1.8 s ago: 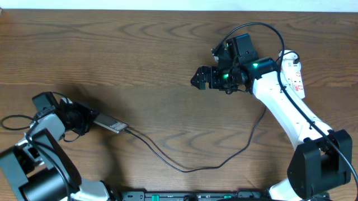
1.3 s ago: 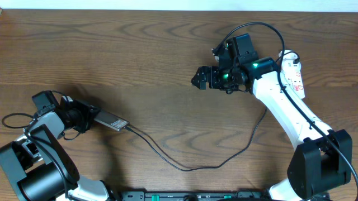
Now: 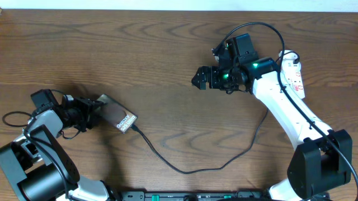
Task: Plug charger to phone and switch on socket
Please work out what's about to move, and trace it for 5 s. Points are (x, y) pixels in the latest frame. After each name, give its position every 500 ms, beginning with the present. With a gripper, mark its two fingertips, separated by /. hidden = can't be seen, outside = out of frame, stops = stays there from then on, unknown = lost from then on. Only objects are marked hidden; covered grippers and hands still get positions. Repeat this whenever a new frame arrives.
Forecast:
robot's left gripper: (97, 116)/(100, 104) (96, 117)/(101, 102) (93, 100)/(106, 88) (116, 79)/(143, 76) (133, 72)/(161, 73) stops
robot's right gripper: (193, 81)/(216, 83) (193, 81)/(216, 83) (193, 81)/(216, 83) (209, 76)/(232, 80) (303, 45)/(327, 59) (325, 62)/(346, 75) (322, 61)/(341, 76) (314, 58)/(333, 69) (307, 63)/(325, 74) (294, 59)/(311, 67) (291, 58)/(308, 64)

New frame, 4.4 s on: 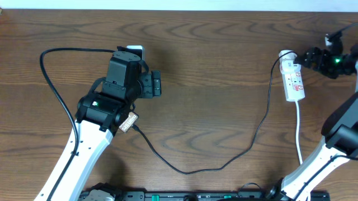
robot's right gripper: (295, 60)/(313, 67) (293, 58)/(310, 65) (282, 63)/(298, 70) (282, 64)/(298, 71) (283, 67)/(301, 75) (283, 66)/(299, 75) (282, 65)/(298, 73) (282, 65)/(298, 73) (280, 64)/(296, 72) (280, 64)/(296, 72) (280, 67)/(298, 75)

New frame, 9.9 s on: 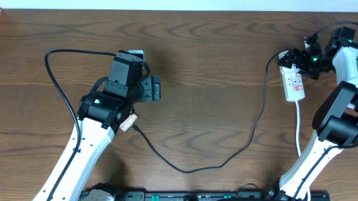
robot's left gripper: (131, 79)/(159, 80) (131, 80)/(159, 81) (131, 80)/(159, 81) (131, 80)/(159, 81) (131, 80)/(159, 81) (131, 81)/(159, 82) (130, 87)/(157, 88) (121, 104)/(148, 105) (100, 104)/(128, 101) (84, 102)/(113, 98) (74, 108)/(103, 104)
robot's right gripper: (278, 63)/(296, 72) (277, 67)/(296, 77) (290, 62)/(313, 74) (302, 56)/(328, 69) stops

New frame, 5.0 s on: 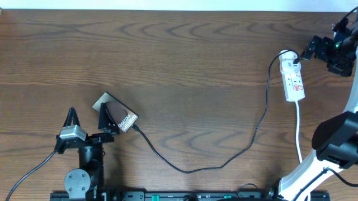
robot's left gripper: (74, 109)/(103, 104) (74, 110)/(102, 105) (79, 114)/(106, 108) (84, 118)/(110, 112) (85, 118)/(112, 113) (88, 116)/(116, 114) stops
robot's right gripper: (302, 57)/(329, 69) (302, 57)/(329, 69) (302, 57)/(329, 69) (302, 57)/(329, 69) (302, 57)/(329, 69) (302, 57)/(329, 69) (302, 57)/(329, 69) (302, 57)/(329, 69) (302, 57)/(329, 69) (304, 53)/(331, 65) (291, 31)/(321, 37)

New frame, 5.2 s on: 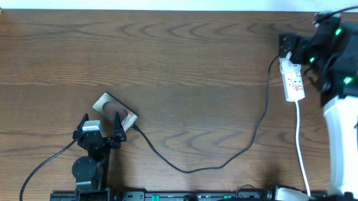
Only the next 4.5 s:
robot's right gripper: (279, 37)/(309, 40) (268, 57)/(301, 53) (266, 92)/(300, 88) (265, 108)/(299, 105) (264, 109)/(296, 107) (258, 114)/(288, 112) (257, 115)/(287, 113) (254, 116)/(285, 112) stops

